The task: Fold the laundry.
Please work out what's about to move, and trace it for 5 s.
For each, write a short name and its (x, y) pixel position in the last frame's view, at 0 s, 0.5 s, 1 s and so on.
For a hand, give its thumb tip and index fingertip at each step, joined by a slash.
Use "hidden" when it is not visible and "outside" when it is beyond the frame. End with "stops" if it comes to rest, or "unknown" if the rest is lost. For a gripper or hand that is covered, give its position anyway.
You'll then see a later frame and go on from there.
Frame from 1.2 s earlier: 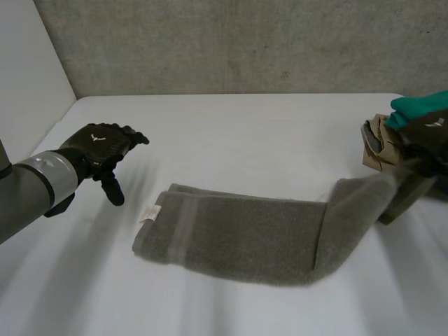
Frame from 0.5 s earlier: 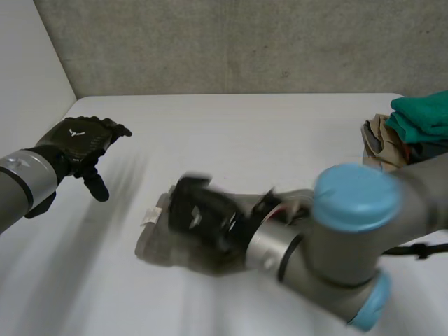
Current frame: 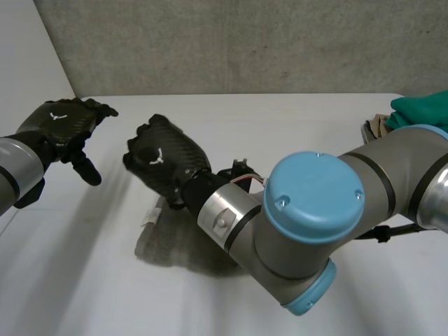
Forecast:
gray towel: (224, 224) (260, 217) (279, 218) (241, 146) (226, 147) (266, 197) (252, 209) (226, 210) (222, 212) (223, 216) (226, 222)
left robot hand: (95, 181)/(116, 113) (134, 255)/(168, 185) (146, 270)/(166, 238) (92, 153)/(100, 140) (77, 158)/(84, 148) (83, 224)/(104, 182) (86, 226)/(110, 160) (110, 222)/(129, 158) (141, 225)/(156, 168) (147, 221)/(160, 162) (137, 212)/(148, 146)
right robot hand: (158, 192)/(131, 168) (343, 134)/(328, 112) (400, 169)/(380, 144) (394, 106)/(382, 82) (380, 141)/(370, 122) outside (178, 224)/(160, 209) (213, 230)/(193, 206) (270, 241)/(248, 202) (267, 250)/(242, 211) (223, 257)/(197, 229)

